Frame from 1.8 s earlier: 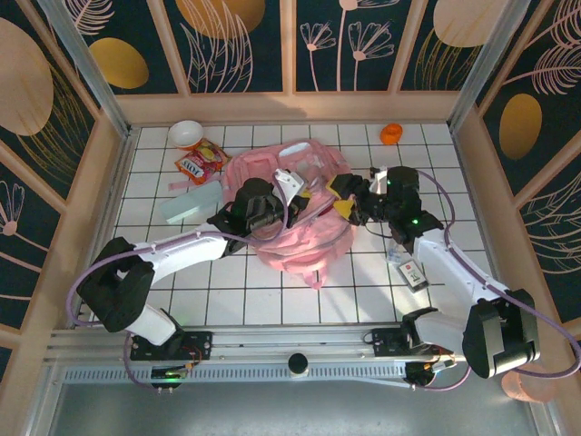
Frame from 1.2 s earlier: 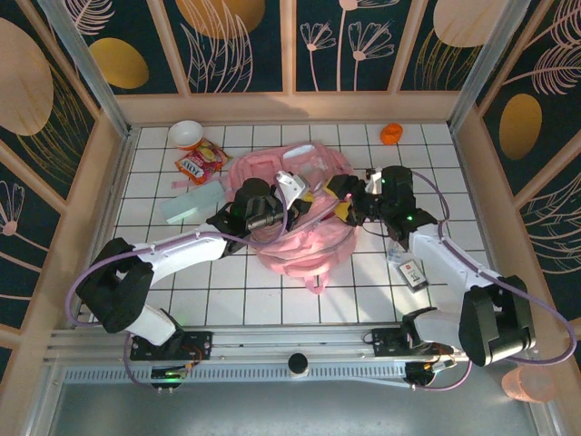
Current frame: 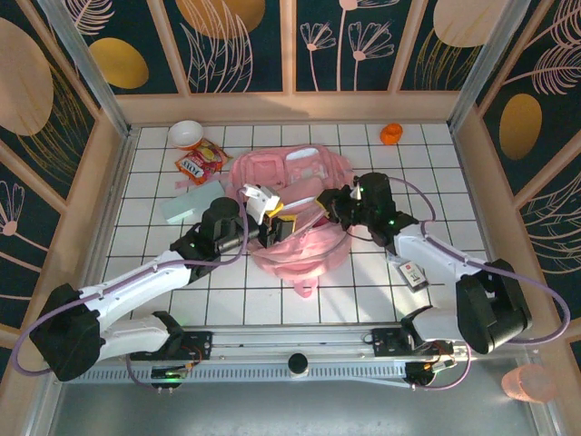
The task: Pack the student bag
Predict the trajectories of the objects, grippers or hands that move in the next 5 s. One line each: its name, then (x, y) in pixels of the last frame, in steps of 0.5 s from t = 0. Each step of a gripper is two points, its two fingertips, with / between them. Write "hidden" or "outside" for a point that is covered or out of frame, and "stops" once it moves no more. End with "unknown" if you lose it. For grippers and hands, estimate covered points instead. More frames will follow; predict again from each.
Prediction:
pink backpack: (293, 210) (298, 204) (296, 201) (295, 200) (294, 199) (294, 199) (294, 199) (294, 199) (295, 199) (297, 200) (302, 201)
robot's left gripper: (283, 206)/(295, 217) (282, 224)/(292, 230) (286, 228)/(296, 232) (293, 227)/(297, 228) (298, 222)/(298, 222) (290, 219)/(297, 221) (294, 221)/(294, 221) (291, 221)/(295, 221) (290, 218)/(290, 218) (274, 224)/(274, 224) (280, 230)/(280, 230)
robot's right gripper: (316, 199)/(317, 202) (314, 190)/(315, 193) (309, 188)/(310, 191) (307, 185)/(308, 188) (306, 185)/(307, 188) (305, 184)/(306, 187) (305, 186)/(307, 189) (304, 186)/(305, 189) (302, 186)/(303, 188) (315, 183)/(316, 186) (311, 174)/(316, 184)

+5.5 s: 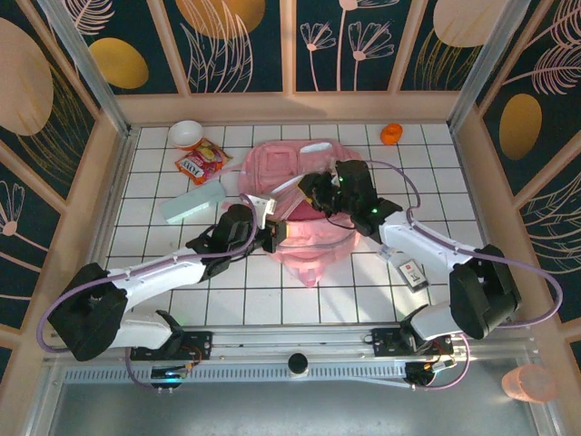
pink backpack: (304, 203) (304, 202) (310, 206) (311, 208) (313, 206) (316, 206) (314, 206) stops
light blue pencil case: (192, 202) (192, 202) (192, 202) (192, 202) (192, 202) (192, 202) (192, 202) (192, 203) (192, 205) (197, 194) (224, 196)
robot's left gripper: (287, 226)/(287, 226) (269, 215)/(269, 215) (255, 209)/(255, 209) (248, 198)/(248, 198) (224, 179)/(242, 181) (186, 178)/(211, 186) (181, 187)/(204, 202) (176, 191)/(198, 208) (187, 197)/(201, 207) (183, 190)/(196, 200) (214, 184)/(225, 202)
robot's right gripper: (297, 185)/(301, 190) (312, 175)/(313, 177) (325, 167)/(326, 169) (330, 166)/(331, 168) (335, 164)/(335, 166) (329, 162)/(329, 164) (324, 164)/(325, 166) (323, 164)/(324, 166) (324, 164)/(324, 166) (323, 164)/(324, 166) (319, 162)/(320, 164)

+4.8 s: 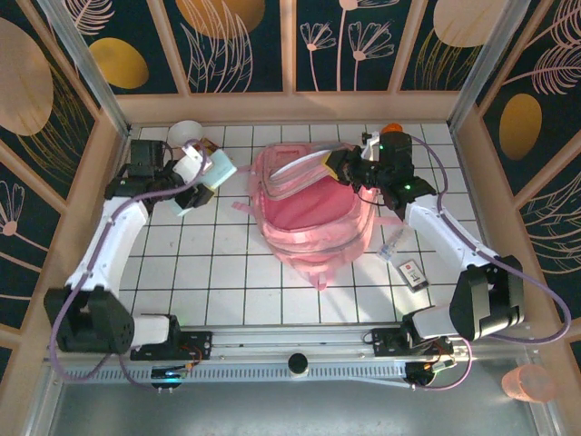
pink backpack: (313, 206) (308, 203) (306, 203) (303, 203) (302, 204) (300, 204) (298, 204) (297, 202) stops
light blue pencil case: (202, 183) (257, 215) (296, 218) (301, 210) (299, 209) (297, 208) (296, 207) (293, 204) (290, 201) (285, 193) (285, 181)
robot's left gripper: (195, 175)/(208, 189) (258, 204)/(264, 226) (295, 206)/(298, 227) (297, 197)/(301, 217) (291, 195)/(299, 217) (281, 217)/(290, 228) (279, 216)/(291, 215) (283, 218)/(291, 208) (291, 218)/(296, 210) (294, 203)/(297, 198) (291, 186)/(294, 180)
robot's right gripper: (322, 162)/(323, 164) (316, 162)/(316, 164) (313, 163)/(314, 165) (311, 162)/(312, 163) (310, 162)/(310, 163) (308, 162)/(309, 164) (304, 156)/(304, 158) (304, 151)/(304, 153) (302, 152)/(302, 154) stops

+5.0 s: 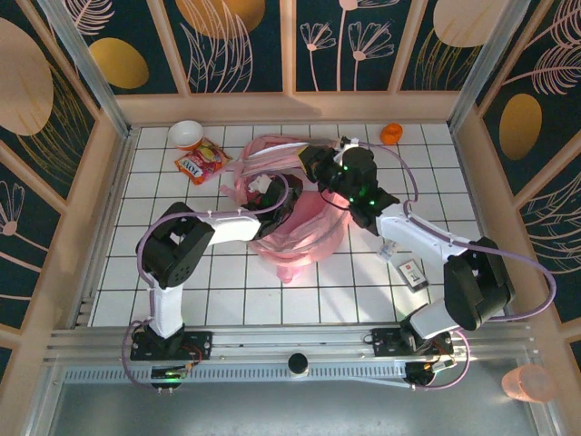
robot's left gripper: (291, 186)/(294, 180) (277, 196)/(282, 187) (232, 207)/(241, 198) (225, 190)/(251, 199) (266, 175)/(286, 205) (272, 152)/(289, 180) (285, 170)/(286, 172) (282, 171)/(284, 173) (277, 176)/(279, 179) stops
robot's right gripper: (298, 153)/(298, 154) (298, 148)/(298, 149) (304, 148)/(305, 150) (304, 152)/(305, 154) (305, 156)/(306, 158) (305, 159)/(306, 160) (307, 160)/(308, 162) (356, 159)/(362, 170) (401, 220)/(413, 231) (389, 232)/(404, 243) (386, 241)/(402, 250)

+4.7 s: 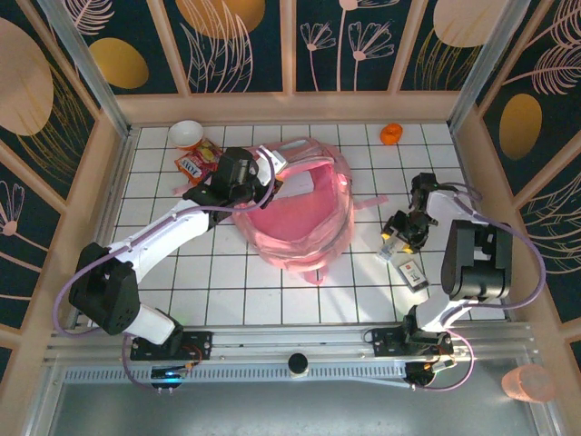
clear plastic stationery pack: (393, 243) (395, 244) (378, 215) (360, 187) (311, 212) (300, 213) (292, 210) (292, 210) (293, 210) hidden hidden
robot's left gripper: (277, 177)/(279, 179) (277, 177)/(280, 179) (278, 177)/(280, 179) (278, 176)/(280, 178) (278, 172)/(281, 174) (281, 169)/(284, 171) (284, 169)/(286, 171) (284, 170)/(286, 172) (289, 198)/(291, 201) (297, 228)/(299, 238) (286, 189)/(300, 215)
robot's right gripper: (386, 238)/(402, 248) (387, 241)/(401, 250) (389, 226)/(399, 232) (364, 183)/(375, 181) (312, 223)/(317, 211) (303, 224)/(303, 211) (297, 217)/(297, 199) (302, 208)/(308, 190) (320, 204)/(333, 190) (324, 203)/(337, 190) (320, 203)/(332, 190)

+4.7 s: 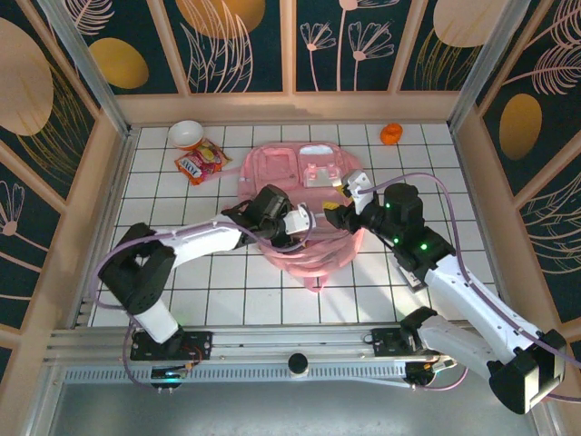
pink backpack: (302, 208) (304, 208) (305, 207) (305, 208) (305, 208) (305, 208) (305, 208) (305, 207) (308, 205) (314, 203) (314, 203)
robot's left gripper: (297, 220)/(303, 242) (263, 170)/(283, 193) (238, 210)/(256, 207) (256, 233)/(265, 230) (259, 230)/(268, 228) (227, 225)/(239, 219) (226, 228)/(237, 220) (228, 225)/(240, 218) (230, 217)/(243, 212) (253, 206)/(266, 217) (260, 199)/(270, 218)
robot's right gripper: (324, 203)/(336, 190) (312, 208)/(323, 194) (310, 234)/(317, 222) (309, 248)/(314, 237) (310, 237)/(316, 223) (290, 254)/(292, 238) (287, 269)/(288, 252) (290, 265)/(291, 253) (302, 244)/(302, 244) (318, 240)/(318, 240) (317, 243)/(317, 242)

